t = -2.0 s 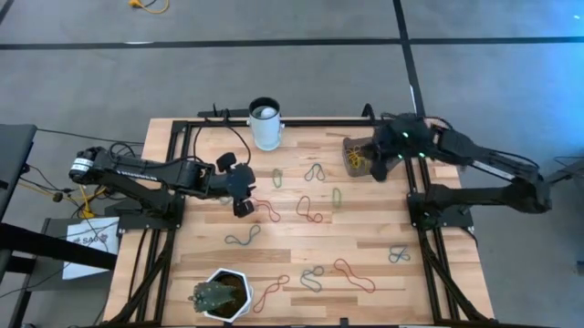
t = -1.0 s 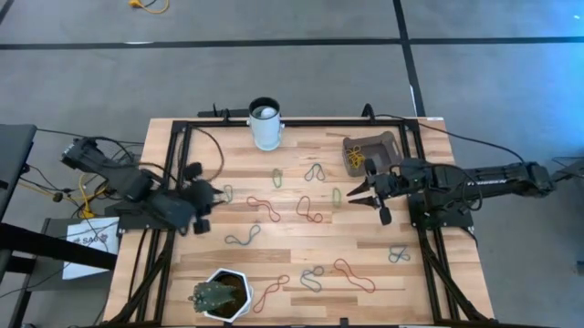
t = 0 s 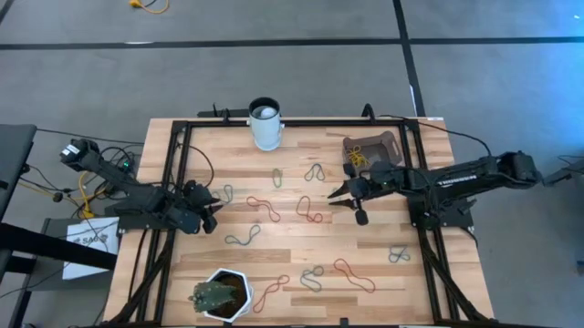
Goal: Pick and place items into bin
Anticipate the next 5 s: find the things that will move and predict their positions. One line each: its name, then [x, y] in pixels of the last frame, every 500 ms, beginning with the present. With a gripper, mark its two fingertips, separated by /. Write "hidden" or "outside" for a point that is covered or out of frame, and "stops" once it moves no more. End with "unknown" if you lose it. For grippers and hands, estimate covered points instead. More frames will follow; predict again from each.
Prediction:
blue rubber band: [225, 194] [225, 194] [225, 194] [225, 194] [225, 194] [234, 194] [233, 193] [233, 193] [240, 191] [261, 188] [273, 194]
robot's left gripper: [220, 201]/[223, 205] [224, 198]/[227, 202] [224, 198]/[227, 203] [227, 196]/[229, 200] [227, 196]/[229, 200] [229, 198]/[231, 202] [232, 198]/[235, 203] [230, 197]/[232, 201] [244, 193]/[244, 193] [269, 181]/[269, 181] [276, 189]/[276, 189]
robot's right gripper: [328, 203]/[327, 198] [328, 203]/[326, 198] [328, 203]/[326, 198] [328, 203]/[326, 198] [328, 203]/[326, 198] [328, 203]/[326, 198] [328, 203]/[327, 198] [328, 203]/[327, 198] [325, 196]/[324, 190] [300, 197]/[300, 191] [277, 198]/[277, 192]

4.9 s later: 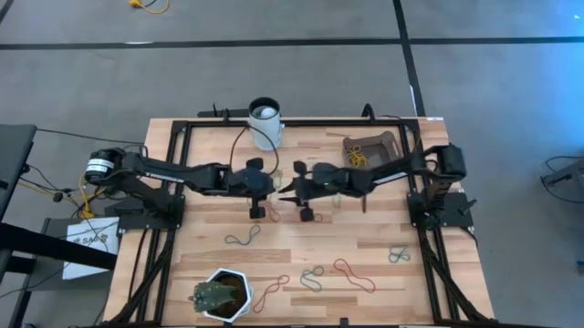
robot's right gripper: [279, 199]/[278, 194] [275, 194]/[274, 188] [279, 190]/[279, 185] [278, 198]/[277, 193] [277, 198]/[276, 193] [281, 182]/[282, 177] [276, 188]/[276, 183] [275, 192]/[276, 186] [277, 190]/[277, 186] [278, 188]/[278, 188] [293, 166]/[293, 166]

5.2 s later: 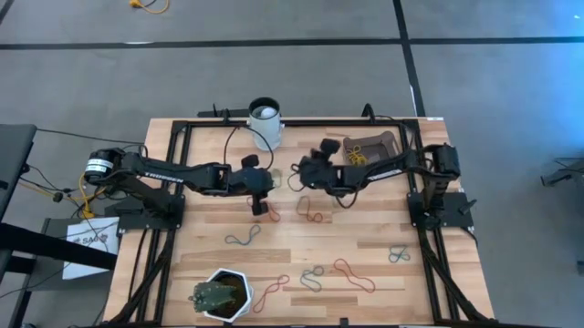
robot's right gripper: [312, 149]/[312, 149] [352, 121]/[352, 121] [375, 136]/[375, 136] [380, 139]/[380, 139] [389, 134]/[389, 134] [376, 143]/[376, 143] [373, 149]/[376, 148] [372, 150]/[375, 149] [366, 143]/[372, 140] [362, 156]/[368, 152] [339, 155]/[342, 150]

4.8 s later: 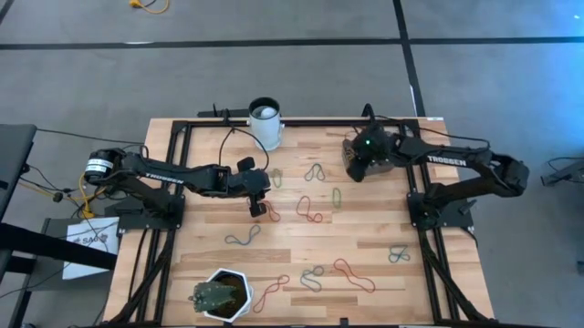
grey plastic bin: [371, 156] [372, 156] [374, 155] [380, 158] stops
robot's right gripper: [349, 161]/[353, 155] [327, 169]/[329, 163] [315, 164]/[318, 159] [315, 168]/[318, 162] [321, 168]/[323, 162] [318, 169]/[320, 164] [318, 168]/[318, 168] [326, 151]/[326, 151] [391, 137]/[391, 137] [394, 158]/[394, 158] [393, 163]/[393, 163]

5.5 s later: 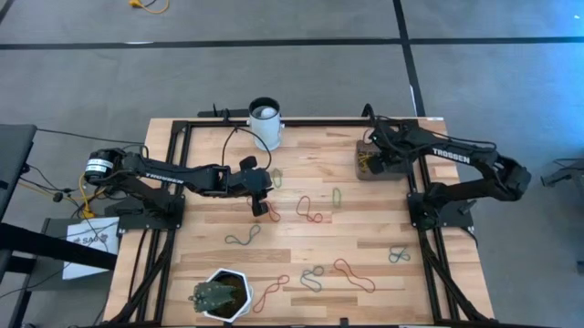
robot's left gripper: [272, 183]/[273, 188] [272, 183]/[273, 188] [272, 183]/[273, 188] [272, 183]/[273, 188] [272, 183]/[273, 188] [272, 183]/[273, 188] [272, 183]/[274, 188] [274, 182]/[275, 187] [275, 182]/[277, 187] [278, 181]/[280, 185] [283, 177]/[284, 181]
robot's right gripper: [388, 158]/[388, 158] [384, 162]/[384, 162] [378, 155]/[381, 154] [372, 145]/[375, 143] [385, 204]/[386, 201] [388, 243]/[388, 239] [398, 253]/[398, 248] [400, 258]/[399, 254] [397, 254]/[397, 251] [389, 252]/[389, 252] [372, 187]/[372, 187]

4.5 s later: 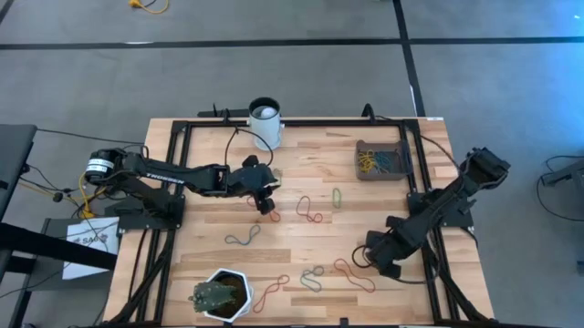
grey plastic bin: [383, 160] [383, 160] [383, 160] [386, 158] [391, 154] [394, 152] [386, 155] [375, 161] stops
robot's left gripper: [278, 181]/[280, 185] [283, 177]/[284, 181] [282, 177]/[284, 182] [280, 179]/[282, 184] [276, 181]/[278, 185] [276, 182]/[278, 186] [276, 182]/[278, 186] [276, 182]/[278, 186] [270, 202]/[272, 206] [249, 221]/[250, 225] [252, 226]/[253, 230]
robot's right gripper: [389, 252]/[389, 252] [372, 187]/[372, 187] [392, 149]/[392, 149] [389, 153]/[389, 153] [383, 158]/[384, 158] [384, 158]/[387, 155] [372, 163]/[375, 160] [359, 163]/[361, 159] [355, 155]/[358, 151] [352, 188]/[354, 183] [342, 238]/[342, 233]

